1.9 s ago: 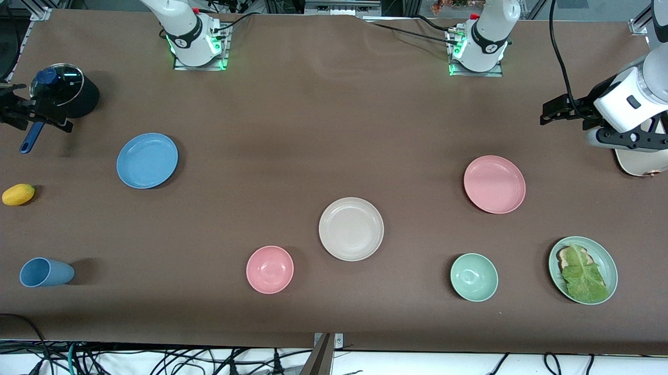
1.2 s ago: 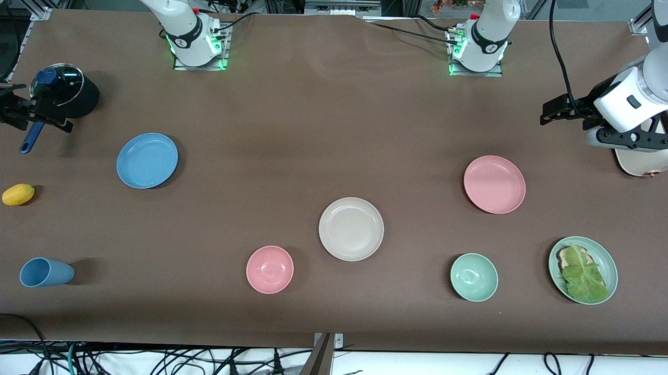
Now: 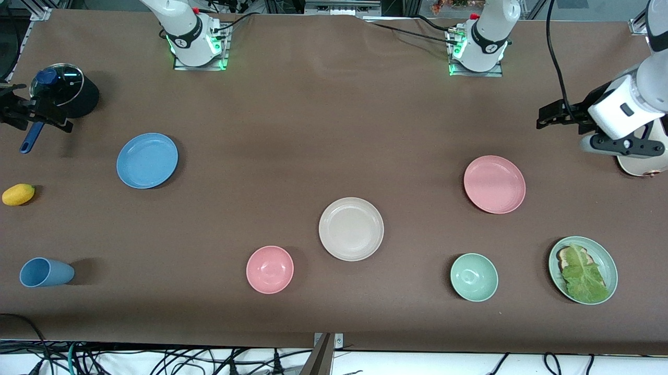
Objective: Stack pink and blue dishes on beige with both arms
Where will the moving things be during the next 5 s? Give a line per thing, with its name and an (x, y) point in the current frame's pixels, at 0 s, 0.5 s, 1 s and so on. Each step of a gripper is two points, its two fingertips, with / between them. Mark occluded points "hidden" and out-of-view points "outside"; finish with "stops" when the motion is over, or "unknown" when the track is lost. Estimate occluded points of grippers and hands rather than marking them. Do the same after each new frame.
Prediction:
pink plate: (495, 184) (495, 184) (495, 184) (495, 184) (495, 184) (495, 184) (495, 184) (495, 184) (492, 184) (486, 183) (479, 182)
robot's left gripper: (538, 125)/(576, 130) (515, 159)/(549, 164) (503, 177)/(533, 180) (513, 188)/(538, 190) (517, 185)/(539, 190) (513, 183)/(534, 190) (508, 180)/(528, 188) (510, 180)/(530, 189) (509, 182)/(520, 187) (513, 184)/(514, 184) (510, 188)/(511, 188)

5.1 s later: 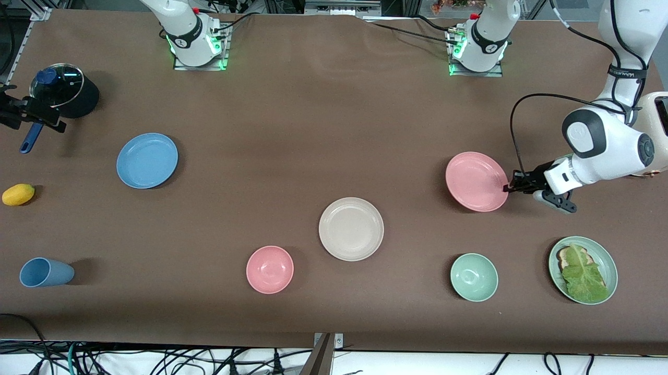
pink plate: (477, 181) (427, 189) (382, 192) (347, 195) (339, 199) (343, 207) (350, 215) (354, 226) stops
robot's left gripper: (504, 190)/(505, 190) (460, 194)/(462, 194) (414, 189)/(415, 189) (378, 189)/(379, 189) (369, 193)/(370, 193) (372, 201)/(373, 201) (379, 209)/(380, 208) (384, 217)/(385, 217) (384, 221)/(385, 221) (378, 224)/(392, 221) (373, 227)/(400, 222)
robot's right gripper: (20, 126)/(62, 129) (30, 134)/(70, 137) (31, 135)/(71, 138) stops

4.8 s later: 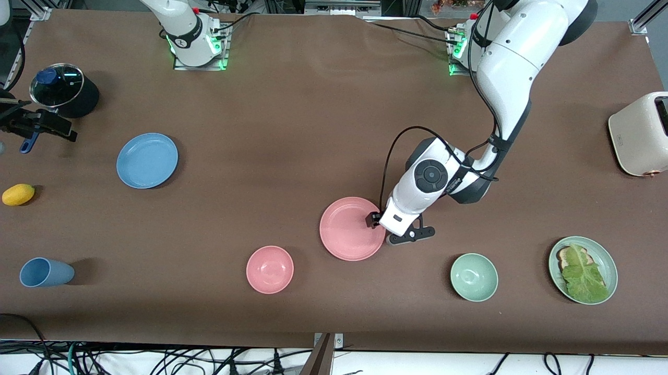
blue plate: (147, 160) (147, 160) (147, 160) (147, 160) (147, 160) (148, 165) (148, 169) (170, 180) (223, 199) (276, 219) (325, 235)
robot's left gripper: (373, 225)/(398, 220) (381, 230)/(409, 227) (401, 233)/(430, 232) (435, 233)/(465, 237) (473, 230)/(503, 238) (510, 226)/(539, 237) (520, 220)/(549, 232) (530, 196)/(560, 206) (543, 181)/(576, 189) (557, 171)/(592, 179) (559, 146)/(595, 155)
robot's right gripper: (33, 135)/(73, 138) (55, 142)/(92, 145) (80, 165)/(109, 170) (101, 170)/(124, 173) (111, 168)/(128, 169) (120, 168)/(129, 168) (124, 169)/(125, 169) (122, 171)/(123, 171) (159, 180)/(161, 181) (229, 201)/(230, 201) (305, 215)/(306, 215)

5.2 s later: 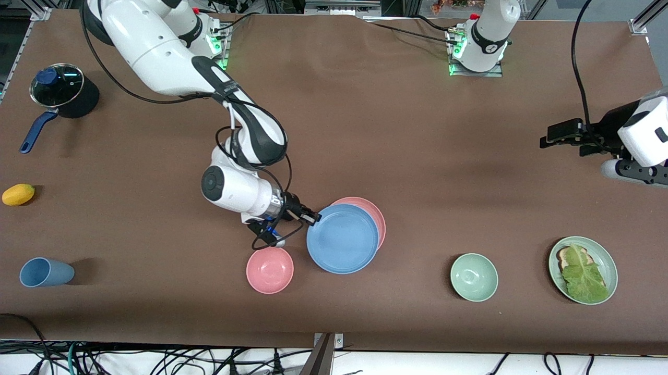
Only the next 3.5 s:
blue plate: (342, 239) (352, 233) stops
robot's left gripper: (542, 143)/(579, 151) (559, 136)/(601, 140) (560, 121)/(605, 125) (560, 114)/(601, 117) (560, 113)/(601, 115) (566, 114)/(606, 115) stops
robot's right gripper: (318, 217)/(319, 218) (327, 214)/(329, 215) (307, 207)/(325, 216) (227, 205)/(257, 212) (124, 183)/(161, 190) (53, 133)/(93, 140) (55, 124)/(94, 129) (52, 123)/(90, 129)

